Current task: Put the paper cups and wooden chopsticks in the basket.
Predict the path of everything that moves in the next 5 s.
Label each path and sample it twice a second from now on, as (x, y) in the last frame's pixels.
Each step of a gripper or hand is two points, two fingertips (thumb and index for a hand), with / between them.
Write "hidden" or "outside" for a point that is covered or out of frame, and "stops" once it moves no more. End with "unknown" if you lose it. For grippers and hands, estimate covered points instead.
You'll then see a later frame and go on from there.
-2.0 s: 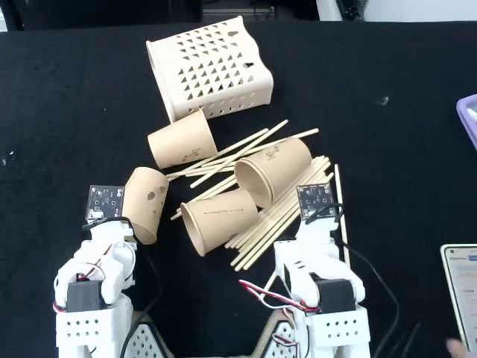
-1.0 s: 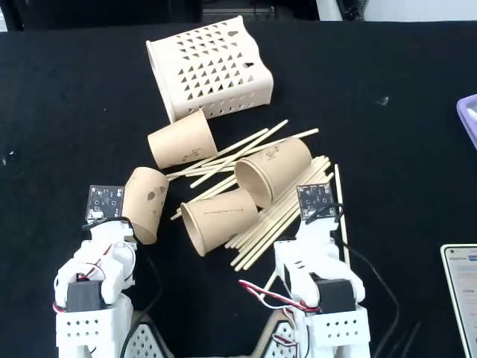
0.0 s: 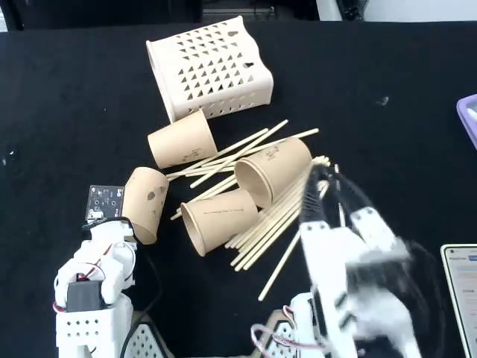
beige perforated basket: (210, 71) (210, 71) (210, 71) (210, 71) (210, 71) (210, 71) (206, 71) (192, 68) (159, 66) (140, 67) (139, 67)
brown paper cup: (145, 204) (140, 203) (134, 202) stops
left gripper: (112, 231)/(119, 231) (75, 205)/(98, 201) (39, 180)/(76, 172) (79, 133)/(101, 116) (130, 97)/(145, 79) (150, 91)/(163, 75) (152, 90)/(164, 76) (136, 92)/(145, 81) (126, 109)/(133, 100) (97, 89)/(103, 74) (86, 43)/(95, 22)
right gripper: (316, 166)/(333, 172) (312, 127)/(334, 129) (308, 88)/(335, 87) (309, 91)/(337, 88) (302, 93)/(329, 91) (297, 96)/(323, 94) (282, 99)/(309, 96) (271, 102)/(297, 97) (272, 102)/(298, 96) (278, 101)/(303, 95) (285, 101)/(310, 95)
hand on the left: outside outside outside outside (45, 346)/(18, 351) (66, 337)/(39, 344) (55, 345)/(32, 350) (46, 353)/(28, 357) outside outside outside
hand on the right: outside outside outside outside (310, 355)/(326, 340) (306, 355)/(320, 340) outside (274, 356)/(313, 349) (275, 356)/(315, 349) outside outside

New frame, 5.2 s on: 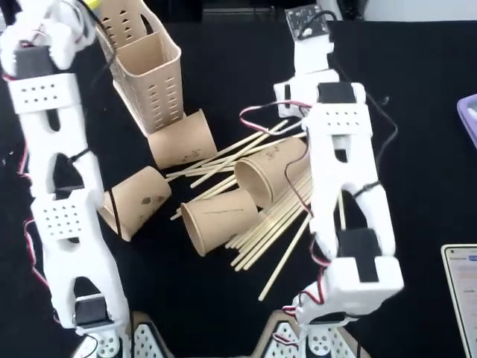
beige perforated basket: (139, 67) (137, 66) (147, 80) (156, 95) (174, 103) (194, 108) (205, 111) (210, 111) (216, 112) (219, 108) (220, 102)
brown paper cup: (133, 202) (133, 202) (137, 207) (141, 211) (147, 212) (148, 210) (147, 210) (146, 211) (146, 213) stops
brown paper cup: (183, 140) (183, 140) (190, 155) (198, 169) (203, 178) (206, 182) (207, 183) (208, 182) (208, 182) stops
brown paper cup: (272, 171) (272, 171) (272, 171) (272, 171) (273, 172) (275, 173) (276, 173) (278, 172) stops
left gripper: (91, 26)/(101, 4) (106, 41)/(115, 24) (125, 53)/(133, 41) (145, 66)/(151, 59) (171, 74)/(178, 68) (197, 81)/(204, 74) (208, 83)/(215, 74) (210, 82)/(218, 72) (213, 81)/(221, 69) (211, 79)/(217, 66) (206, 77)/(208, 63)
right gripper: (288, 101)/(313, 95) (289, 119)/(316, 113) (290, 114)/(317, 109) (290, 108)/(318, 105) (280, 97)/(307, 93) (263, 92)/(288, 87) (258, 92)/(280, 88) (261, 90)/(279, 89) (263, 89)/(278, 89) (266, 83)/(279, 85) (269, 74)/(282, 77)

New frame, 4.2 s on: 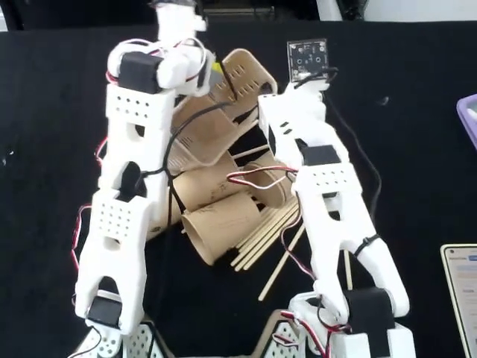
beige perforated basket: (218, 112) (219, 106) (220, 99) (221, 93) (219, 92) (215, 88) (208, 84) (202, 87) (202, 94) stops
brown paper cup: (209, 181) (209, 179) (209, 178) (209, 176) (209, 176) (209, 175) (208, 174) stops
left gripper: (214, 81)/(222, 68) (209, 78)/(213, 65) (203, 76)/(204, 62) (198, 73)/(195, 59) (190, 82)/(191, 71) (176, 80)/(182, 69) (161, 73)/(169, 59) (152, 81)/(159, 68) (147, 86)/(156, 72) (143, 88)/(154, 73) (142, 86)/(154, 74)
right gripper: (264, 88)/(277, 89) (267, 79)/(280, 82) (271, 70)/(283, 74) (274, 61)/(285, 66) (270, 59)/(281, 64) (265, 68)/(276, 70) (261, 84)/(271, 84) (255, 91)/(265, 89) (255, 96)/(264, 94) (256, 94)/(265, 92) (256, 85)/(266, 83)

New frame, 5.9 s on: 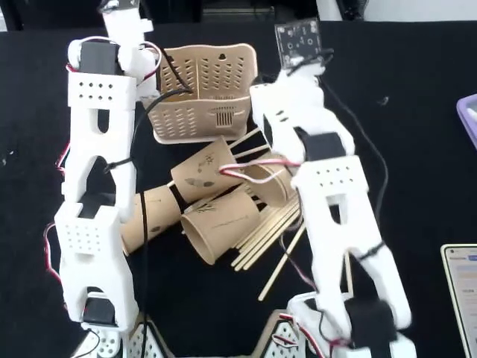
beige perforated basket: (201, 93) (207, 100) (202, 104) (202, 104) (210, 106) (219, 109) (224, 109) (221, 105) (219, 101) stops
left gripper: (151, 89)/(157, 77) (154, 92)/(161, 80) (152, 95)/(159, 82) (153, 95)/(159, 83) (159, 96)/(166, 84) (167, 98)/(174, 85) (170, 95)/(177, 82) (165, 88)/(172, 74) (161, 72)/(168, 57) (137, 48)/(140, 35) (108, 98)/(111, 85)
right gripper: (256, 79)/(268, 76) (267, 84)/(289, 80) (257, 75)/(278, 74) (249, 75)/(264, 74) (256, 82)/(269, 82) (266, 89)/(279, 90) (271, 91)/(284, 92) (269, 84)/(282, 84) (268, 69)/(285, 69) (282, 52)/(309, 53) (289, 101)/(316, 99)

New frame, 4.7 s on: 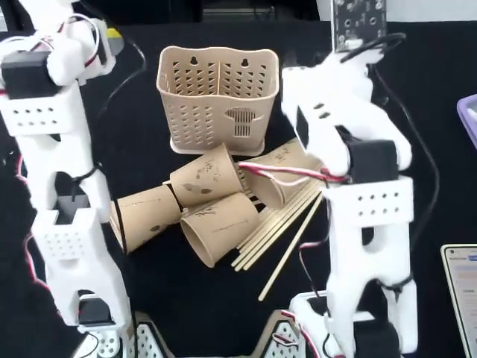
brown paper cup: (282, 172) (282, 172) (282, 172) (281, 173) (278, 175) (270, 148) (260, 103) (249, 57) (243, 60) (246, 77) (246, 77)
left gripper: (119, 46)/(121, 34) (100, 133)/(104, 119) (97, 202)/(107, 188) (94, 212)/(101, 199) (92, 211)/(99, 198) (94, 210)/(102, 196) (100, 209)/(108, 195) (106, 209)/(113, 194) (106, 209)/(113, 194) (106, 209)/(113, 194) (101, 201)/(109, 185)
right gripper: (290, 52)/(319, 54) (288, 134)/(315, 130) (269, 189)/(290, 177) (267, 194)/(285, 182) (281, 189)/(293, 183) (284, 153)/(294, 150) (279, 98)/(290, 96) (274, 42)/(285, 41) (267, 49)/(278, 46) (259, 42)/(287, 39) (264, 121)/(294, 110)

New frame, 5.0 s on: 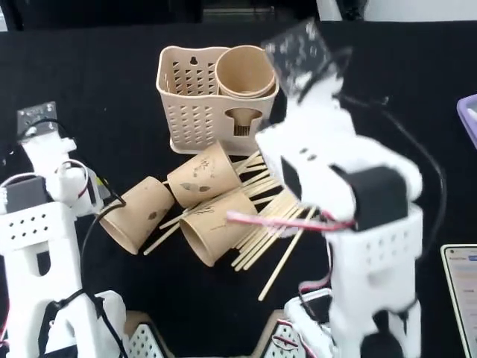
brown paper cup: (137, 214) (137, 214) (142, 216) (143, 216) (145, 224) (145, 226) (145, 221) (146, 221) (148, 223) stops
left gripper: (101, 201)/(109, 185) (104, 216)/(109, 198) (127, 225)/(132, 209) (129, 226)/(134, 211) (118, 220)/(123, 204) (120, 217)/(128, 197) (130, 218)/(144, 198) (132, 217)/(138, 202) (127, 214)/(133, 199) (116, 207)/(121, 193) (105, 200)/(109, 186)
right gripper: (264, 121)/(294, 110) (266, 181)/(296, 166) (266, 192)/(297, 175) (266, 192)/(297, 175) (266, 192)/(297, 175) (266, 192)/(297, 175) (266, 193)/(296, 177) (266, 194)/(279, 190) stops

